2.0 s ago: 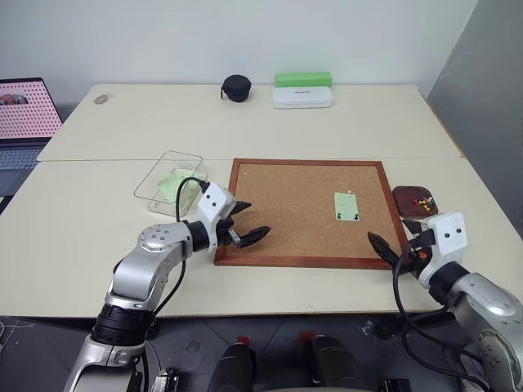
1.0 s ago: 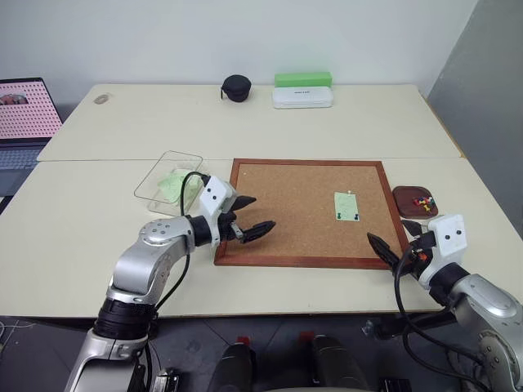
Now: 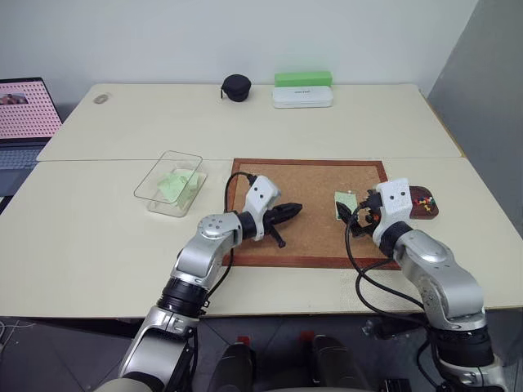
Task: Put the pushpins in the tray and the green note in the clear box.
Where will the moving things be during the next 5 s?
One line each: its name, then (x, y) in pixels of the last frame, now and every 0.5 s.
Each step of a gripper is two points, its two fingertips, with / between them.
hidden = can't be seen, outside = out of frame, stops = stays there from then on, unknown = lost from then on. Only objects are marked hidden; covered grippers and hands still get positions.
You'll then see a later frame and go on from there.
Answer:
left gripper: (301, 205)/(302, 207) (307, 221)/(309, 224) (308, 222)/(310, 225) (306, 223)/(307, 225) (305, 223)/(306, 225) (306, 223)/(308, 225) (311, 222)/(313, 224) (316, 217)/(317, 220) (310, 218)/(312, 221) (306, 218)/(308, 221) (305, 218)/(307, 220)
right gripper: (336, 202)/(364, 196) (335, 195)/(358, 189) (336, 194)/(355, 188) (344, 191)/(351, 188) (344, 189)/(349, 188) (342, 183)/(347, 181) (360, 183)/(365, 181) (388, 184)/(393, 183) (399, 190)/(404, 188) (399, 192)/(409, 189) (394, 192)/(413, 187)

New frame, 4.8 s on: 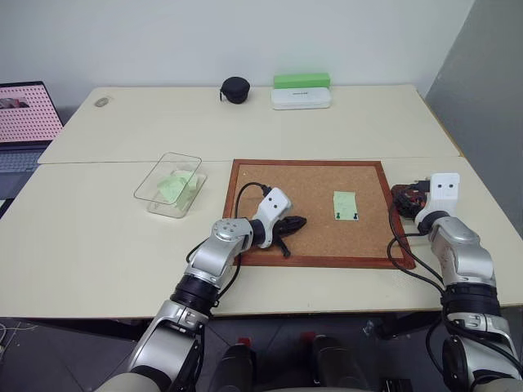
green pushpin: (356, 216) (356, 216) (356, 216) (356, 216) hidden hidden hidden hidden hidden hidden (408, 185)
right gripper: (395, 193)/(412, 188) (393, 191)/(414, 186) (360, 209)/(383, 199) (336, 222)/(359, 209) (344, 215)/(352, 211) (348, 213)/(351, 211) (358, 201)/(361, 198) (384, 192)/(387, 189) (400, 190)/(411, 185) (388, 193)/(408, 185) (349, 204)/(372, 194)

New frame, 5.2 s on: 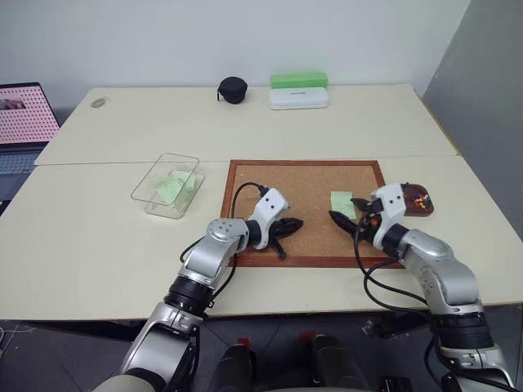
green note: (344, 206) (344, 206) (344, 206) (344, 206) (339, 190) (342, 183) (341, 173) (334, 176) (328, 179) (323, 177) (320, 184)
green pushpin: hidden (336, 216) hidden hidden hidden (340, 182) (335, 179) (324, 187) (318, 191) (318, 192) hidden
left gripper: (302, 220)/(303, 223) (302, 220)/(303, 223) (302, 220)/(303, 223) (303, 220)/(305, 223) (303, 221)/(305, 224) (307, 187)/(308, 191) (318, 173)/(315, 187) (330, 165)/(324, 189) (334, 167)/(331, 179) (332, 176)/(331, 179) (329, 182)/(328, 185)
right gripper: (328, 211)/(351, 199) (320, 216)/(341, 204) (327, 213)/(333, 209) (329, 213)/(332, 210) (333, 190)/(336, 187) (336, 185)/(338, 181) (331, 180)/(333, 174) (320, 190)/(321, 182) (314, 194)/(315, 187) stops

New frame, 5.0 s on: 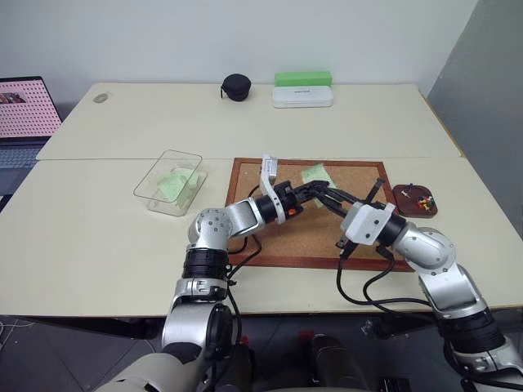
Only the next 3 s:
green note: (320, 184) (327, 197) (352, 207) (343, 210) (318, 202) (211, 163) hidden
left gripper: (329, 182)/(328, 185) (335, 194)/(335, 197) (357, 207)/(357, 210) (348, 210)/(348, 212) (324, 200)/(324, 202) (218, 151)/(221, 153) (172, 153)/(178, 154)
right gripper: (312, 193)/(314, 187) (372, 168)/(377, 163) (417, 188)/(422, 185) (414, 194)/(424, 190) (389, 194)/(418, 186) (324, 199)/(354, 178) (291, 203)/(319, 176)

